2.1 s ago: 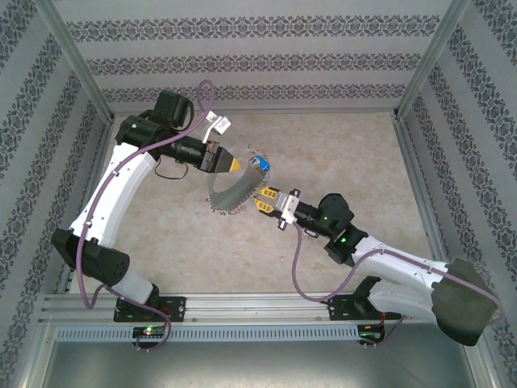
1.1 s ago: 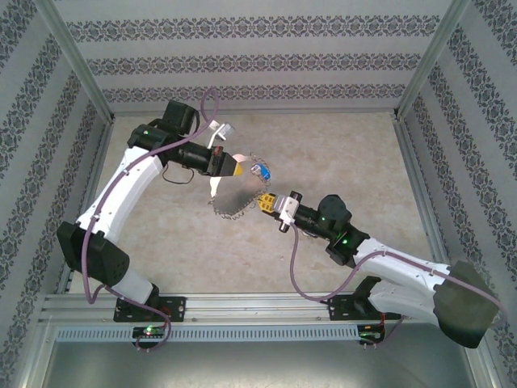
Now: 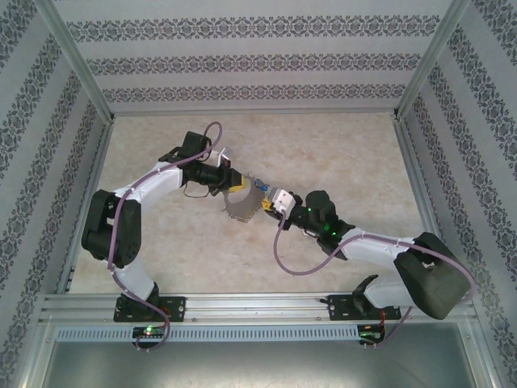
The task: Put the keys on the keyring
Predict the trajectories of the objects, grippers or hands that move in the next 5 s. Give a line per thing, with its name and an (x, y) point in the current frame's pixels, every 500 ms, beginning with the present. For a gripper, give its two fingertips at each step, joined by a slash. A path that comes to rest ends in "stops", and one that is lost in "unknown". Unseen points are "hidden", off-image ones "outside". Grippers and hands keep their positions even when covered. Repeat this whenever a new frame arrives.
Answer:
large metal keyring plate: (244, 198) (242, 179) (241, 180) (241, 180) (241, 179) stops
key with blue tag: (261, 185) (267, 162) (267, 164) (267, 164) (267, 163) (267, 160) stops
robot's left gripper: (245, 186)/(245, 186) (246, 165)/(246, 165) (246, 167)/(246, 167) (245, 167)/(246, 167) (245, 165)/(245, 165) (245, 165)/(245, 165) stops
robot's right gripper: (263, 203)/(263, 202) (260, 206)/(262, 200) (262, 201)/(263, 197) (260, 204)/(262, 198) (257, 208)/(259, 201) (256, 203)/(259, 195) (257, 203)/(261, 194) (258, 198)/(263, 188) stops

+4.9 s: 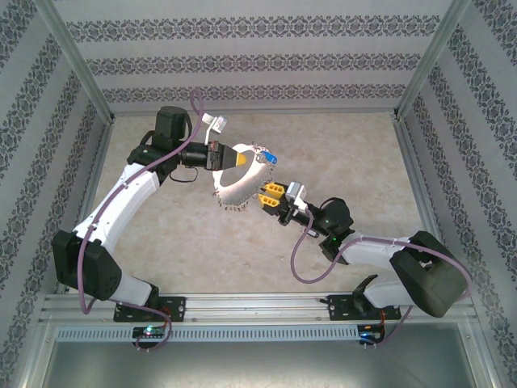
large metal keyring plate: (241, 175) (241, 176) (242, 178) (245, 182) (253, 188) (267, 203) (269, 210) (266, 213) stops
key with blue tag: (267, 158) (265, 158) (264, 161) (259, 165) (249, 174) (255, 195) hidden (255, 214) stops
robot's left gripper: (245, 161)/(245, 161) (245, 161)/(245, 161) (243, 170)/(244, 170) (242, 186)/(246, 182) (236, 191)/(243, 187) (229, 182)/(237, 182) (258, 199)/(261, 201) (259, 202)/(261, 203) (260, 203)/(261, 204) (255, 200)/(261, 201) (250, 207)/(254, 206)
robot's right gripper: (258, 195)/(261, 188) (259, 192)/(259, 192) (260, 196)/(260, 196) (260, 192)/(260, 192) (267, 194)/(267, 194) (271, 197)/(271, 197) (269, 205)/(269, 205) (265, 208)/(265, 208) stops

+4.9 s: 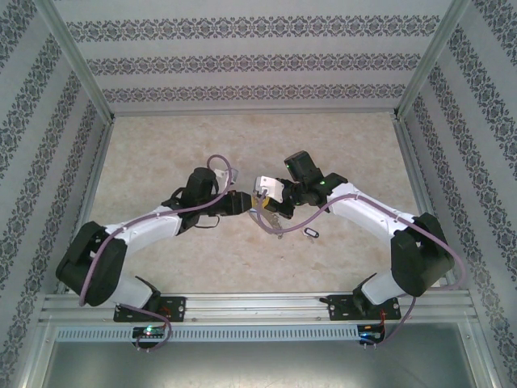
robot's left gripper: (250, 203)/(255, 203) (250, 207)/(257, 205) (250, 205)/(255, 204) (255, 203)/(257, 203) (254, 200)/(255, 200) (255, 197)/(257, 199) (249, 194)/(254, 197) (249, 211)/(255, 209) (257, 206)/(259, 205) (258, 207)/(258, 207) (258, 211)/(259, 211)
robot's right gripper: (264, 205)/(264, 205) (263, 206)/(263, 206) (262, 206)/(262, 206) (262, 206)/(262, 206) (261, 206)/(261, 206) (261, 210)/(261, 210) (263, 211)/(263, 211) (263, 210)/(263, 210) (262, 212)/(262, 212) stops

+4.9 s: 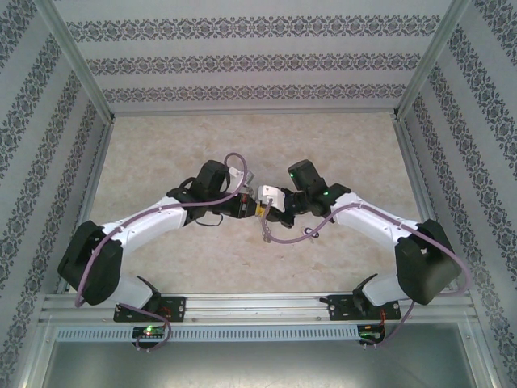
large metal keyring plate: (263, 216) (259, 213) (258, 216) (258, 213) (260, 228) (262, 229) (263, 228) (262, 232) (259, 237) (260, 239) (258, 235)
robot's left gripper: (259, 210)/(259, 210) (258, 212)/(258, 212) (258, 212)/(258, 212) (260, 212)/(261, 212) (258, 214)/(259, 216) (257, 215)/(260, 219) (243, 218)/(246, 235) (251, 216)/(248, 231) (252, 219)/(250, 224) (254, 222)/(252, 228) (251, 229)/(251, 229)
robot's right gripper: (261, 215)/(261, 215) (261, 217)/(261, 217) (261, 218)/(261, 218) (262, 217)/(262, 217) (261, 220)/(261, 220) (264, 220)/(264, 220) (264, 218)/(264, 218) (259, 221)/(259, 221) (260, 226)/(260, 226) stops

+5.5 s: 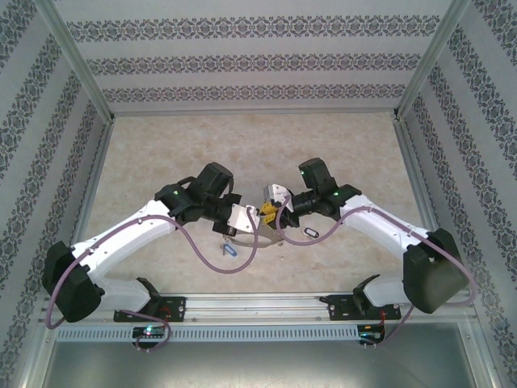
large metal keyring plate: (255, 230) (254, 232) (253, 233) (253, 239) (253, 245) (251, 242) (250, 242) (249, 239) (250, 234) (253, 227) (256, 224)
key with blue tag: (228, 250) (231, 251) (235, 253) (229, 254) (232, 262) (227, 257) (223, 256) hidden hidden (236, 246) (235, 245)
robot's left gripper: (253, 223)/(252, 224) (251, 224)/(251, 225) (248, 231)/(248, 231) (249, 234)/(248, 234) (244, 236)/(244, 236) (244, 235)/(244, 236) (240, 232)/(240, 233) (257, 219)/(234, 238) (237, 196)/(239, 229) (251, 215)/(257, 231) (253, 220)/(258, 232)
robot's right gripper: (261, 222)/(260, 215) (261, 230)/(260, 217) (263, 231)/(263, 225) (264, 235)/(263, 232) (263, 239)/(262, 236) (262, 240)/(261, 238) (260, 238)/(260, 235) (257, 234)/(256, 231) (256, 233)/(255, 231) (263, 227)/(262, 224) (264, 229)/(264, 226)

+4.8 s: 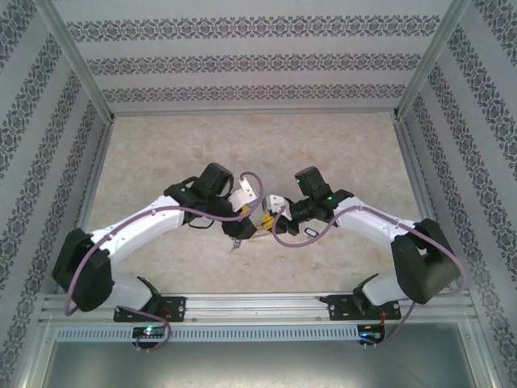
large metal keyring plate: (256, 224) (256, 224) (255, 226) (255, 221) (256, 217) (255, 212) (254, 210) (254, 209) (251, 210) (253, 217) (256, 219)
key with blue tag: (235, 245) (235, 245) (234, 247) (236, 244) (237, 241) (239, 237) (239, 237) (239, 236) (239, 236) (239, 236) (246, 241)
robot's left gripper: (250, 217)/(257, 231) (252, 222)/(256, 234) (247, 227)/(250, 237) (249, 228)/(249, 230) (248, 223)/(249, 225) (252, 217)/(252, 219) (251, 216)/(252, 218) (251, 215)/(252, 217) (250, 215)/(251, 216) (254, 211)/(261, 217) (253, 198)/(256, 204)
robot's right gripper: (263, 228)/(262, 226) (265, 228)/(265, 226) (265, 228)/(264, 226) (263, 224)/(263, 220) (269, 214)/(272, 202) (267, 218)/(270, 210) (264, 217)/(267, 209) (261, 212)/(263, 209) stops

